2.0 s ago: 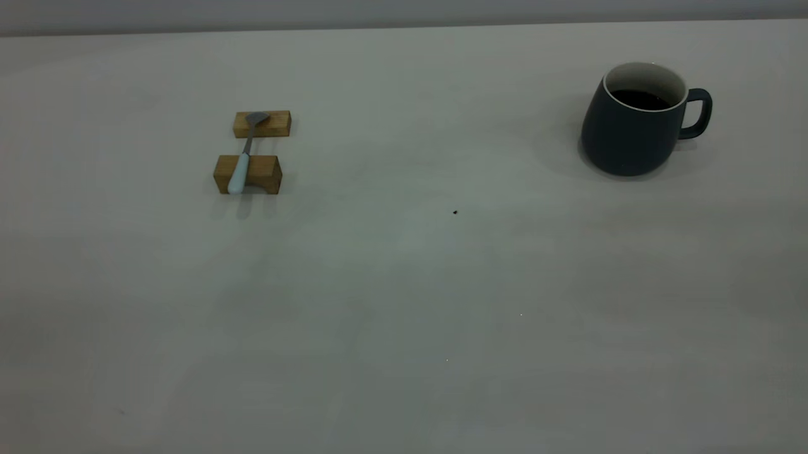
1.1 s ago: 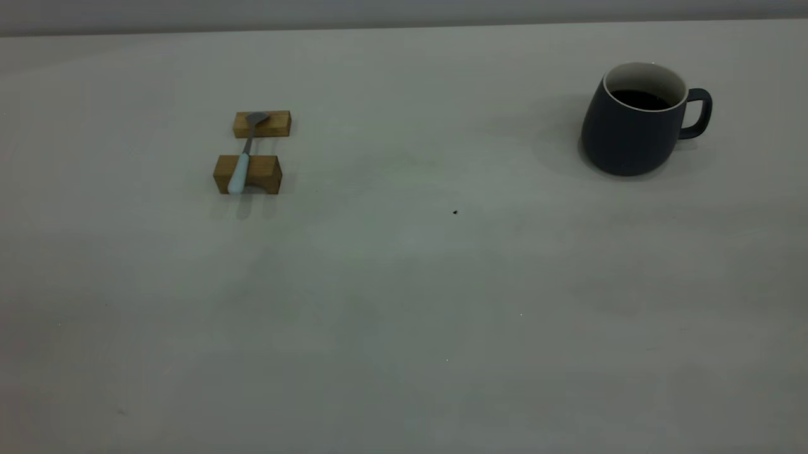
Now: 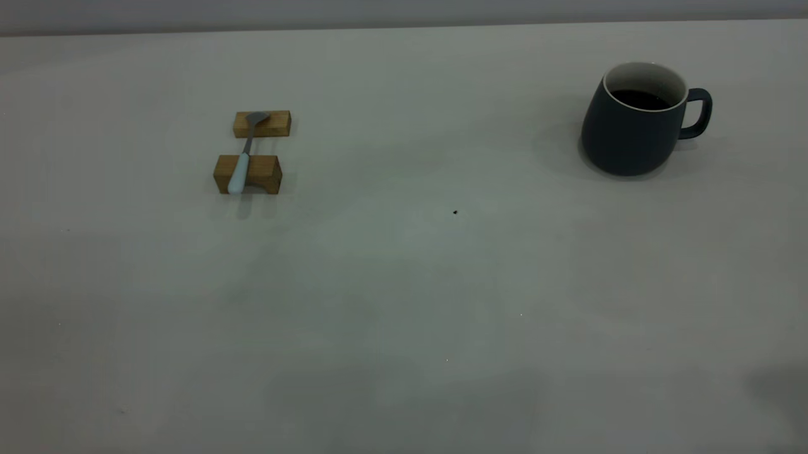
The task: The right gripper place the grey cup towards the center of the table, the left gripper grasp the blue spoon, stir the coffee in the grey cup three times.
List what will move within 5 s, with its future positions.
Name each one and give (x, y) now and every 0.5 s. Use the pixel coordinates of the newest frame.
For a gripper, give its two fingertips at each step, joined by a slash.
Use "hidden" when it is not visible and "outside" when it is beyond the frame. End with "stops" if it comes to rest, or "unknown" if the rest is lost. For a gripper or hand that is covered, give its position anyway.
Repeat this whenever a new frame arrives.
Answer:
dark grey cup of coffee: (640, 119) (640, 119) (640, 119) (640, 119) (611, 123) (549, 132) (488, 141) (453, 146) stops
robot's right gripper: outside outside (771, 61)/(789, 18) (736, 89)/(740, 46) (693, 127)/(689, 85) (607, 138)/(604, 95) (497, 153)/(505, 111) outside outside outside outside

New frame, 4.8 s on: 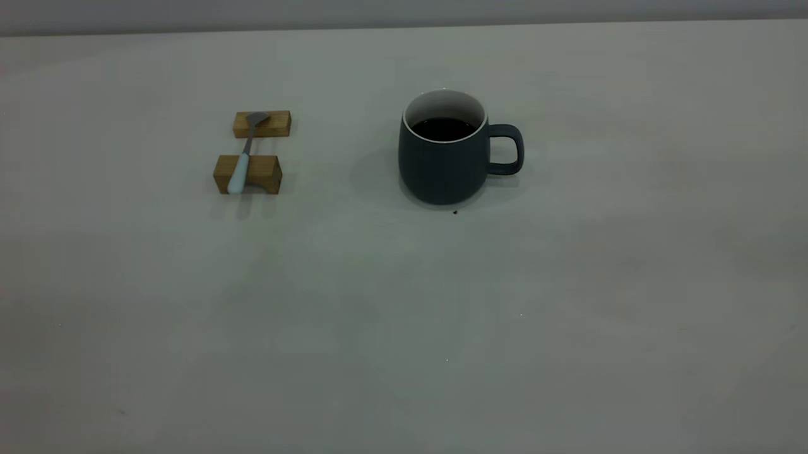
blue-handled spoon: (246, 154) (246, 154) (246, 154) (246, 154) (246, 154) (246, 154) (246, 154) (246, 154) (246, 154) (246, 154) (236, 103)
robot's left gripper: outside outside outside outside outside outside outside/(48, 32) (155, 141)/(220, 142) (198, 190)/(256, 190) (227, 200)/(262, 200) (228, 152)/(243, 151)

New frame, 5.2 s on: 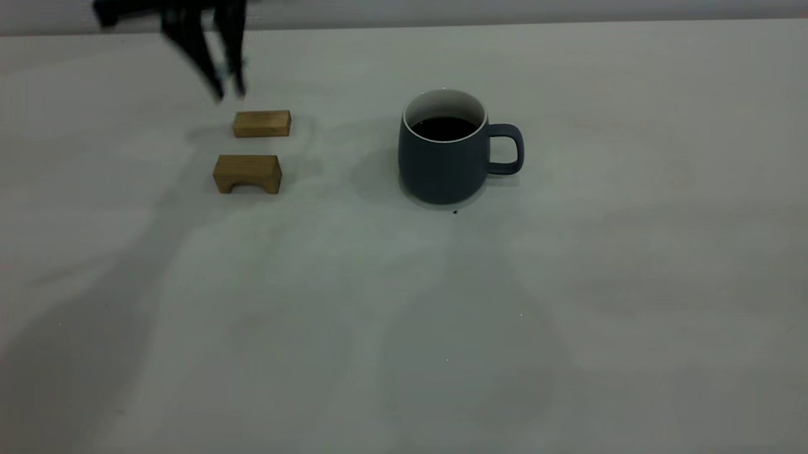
blue-handled spoon: (229, 67) (357, 13) (419, 19) (439, 50) (441, 93) (460, 89) (463, 90) (462, 94) (455, 96) (433, 97) (446, 105)
robot's left gripper: (227, 90)/(243, 87) outside outside outside (467, 62)/(471, 53) (485, 49)/(489, 38) (478, 82)/(481, 75) (457, 59)/(460, 50) (494, 57)/(496, 49) (447, 75)/(450, 68) (487, 69)/(491, 60)

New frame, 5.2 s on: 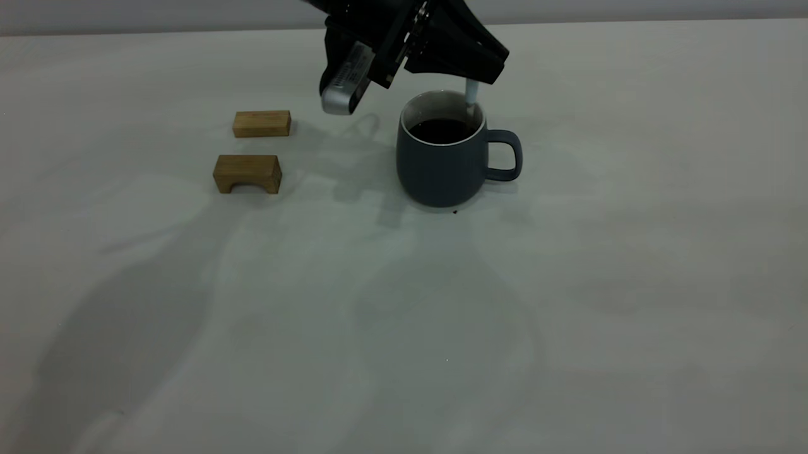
blue-handled spoon: (470, 112) (465, 106) (461, 100) (449, 103) (427, 117) (415, 125) stops
robot's left gripper: (497, 75)/(500, 67) (455, 80)/(458, 73) (476, 66)/(480, 57) (480, 61)/(485, 50) (424, 34)/(445, 6) outside outside outside outside outside outside

